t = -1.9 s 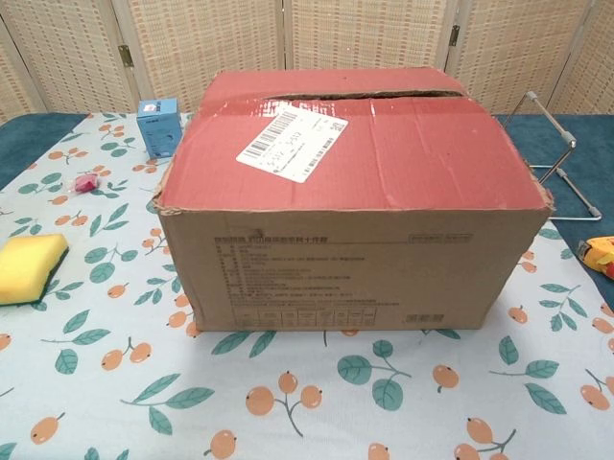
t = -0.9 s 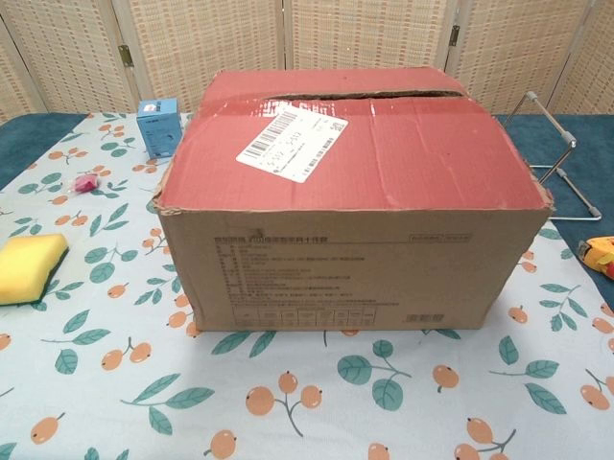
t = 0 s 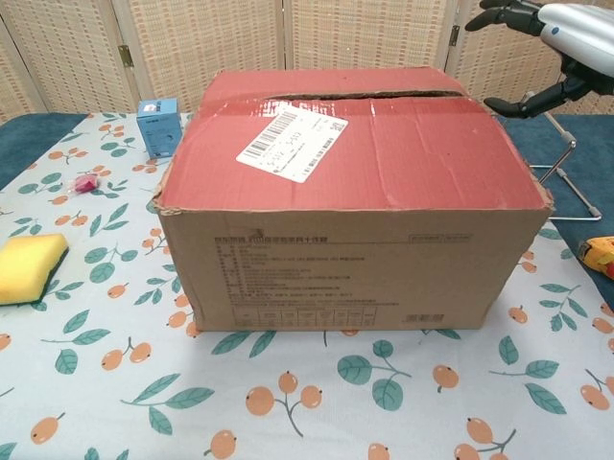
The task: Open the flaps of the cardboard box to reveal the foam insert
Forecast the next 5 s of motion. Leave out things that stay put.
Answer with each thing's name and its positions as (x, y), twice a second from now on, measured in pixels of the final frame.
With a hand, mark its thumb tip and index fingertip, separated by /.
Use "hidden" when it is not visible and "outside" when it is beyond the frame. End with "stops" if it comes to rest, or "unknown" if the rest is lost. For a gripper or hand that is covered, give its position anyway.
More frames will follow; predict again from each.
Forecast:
cardboard box with red flaps: (349, 199) (349, 199) (349, 199) (349, 199) (349, 199) (349, 199) (349, 199) (349, 199) (349, 199) (349, 190) (348, 175)
right robot hand: (485, 101)/(466, 28) (468, 96)/(445, 33) (449, 51)/(430, 5) (443, 8)/(427, 0) outside outside (547, 0)/(522, 18) (526, 23)/(471, 37) (515, 22)/(443, 31) (537, 0)/(469, 2) outside

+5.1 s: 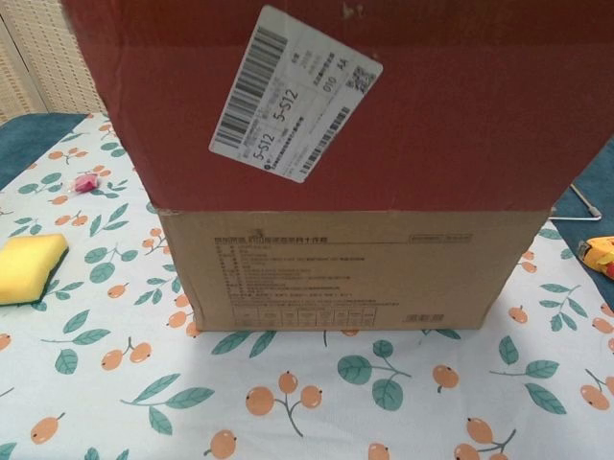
cardboard box with red flaps: (347, 172) (350, 230) (350, 236) (350, 236) (350, 236) (350, 236) (350, 236) (362, 236) (392, 236) stops
right robot hand: outside (578, 22)/(607, 88) (526, 0)/(545, 8) (313, 31)/(402, 67) (301, 81)/(358, 102) (292, 105)/(323, 119) (290, 124)/(323, 133) (320, 129)/(348, 129) (372, 71)/(403, 81) (408, 15)/(439, 34) outside

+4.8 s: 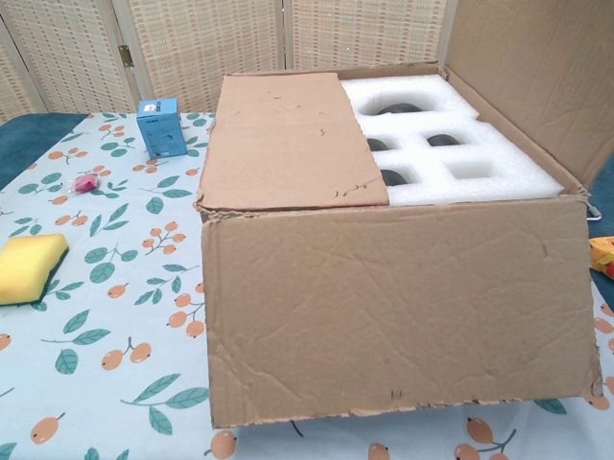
left robot hand: outside outside outside outside (169, 11)/(189, 36) (207, 14)/(254, 40) (286, 28)/(313, 67) (335, 54)/(344, 96) (356, 79)/(358, 118) (355, 88)/(357, 123) (339, 87)/(346, 116)

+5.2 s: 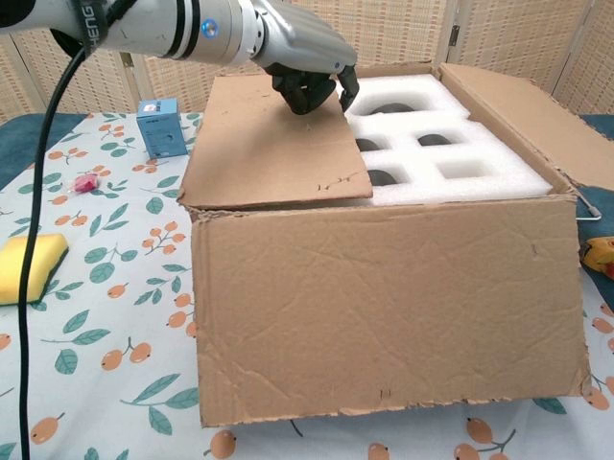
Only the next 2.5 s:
left robot hand: (332, 85)/(341, 112) (326, 38)/(333, 61) (255, 0)/(264, 1) outside outside outside

